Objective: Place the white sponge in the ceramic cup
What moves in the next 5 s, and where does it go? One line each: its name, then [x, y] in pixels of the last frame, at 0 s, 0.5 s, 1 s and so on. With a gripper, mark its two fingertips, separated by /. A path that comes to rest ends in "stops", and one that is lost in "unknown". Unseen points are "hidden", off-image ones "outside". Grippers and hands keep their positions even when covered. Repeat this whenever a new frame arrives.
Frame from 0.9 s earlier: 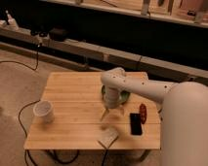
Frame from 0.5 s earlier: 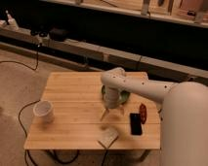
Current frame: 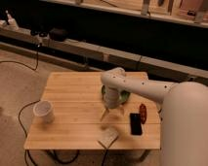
robot's right gripper: [121, 116]/[102, 122] [121, 116]/[102, 122] [121, 116]/[102, 122] [121, 116]/[102, 122] [122, 112]/[101, 118] [119, 115]/[98, 118] [121, 124]/[99, 120] [120, 128]/[98, 121] [122, 135]/[101, 126] [122, 139]/[101, 130] [117, 138]/[104, 132]

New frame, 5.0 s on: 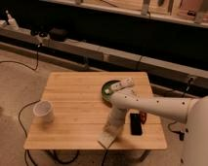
white sponge: [108, 138] [107, 136] [104, 122] [90, 106] [74, 100] [66, 97] [61, 98] [56, 100] [51, 101] [46, 102] [44, 101]
robot's right gripper: [117, 138]/[104, 132] [111, 133]/[107, 132] [109, 119]/[105, 118] [93, 102]/[89, 101] [76, 97]/[71, 97] [68, 95]/[64, 95] [62, 96]/[58, 97] [58, 100]/[54, 102] [53, 99]/[49, 100] [47, 99]/[43, 100] [45, 98]/[41, 100]

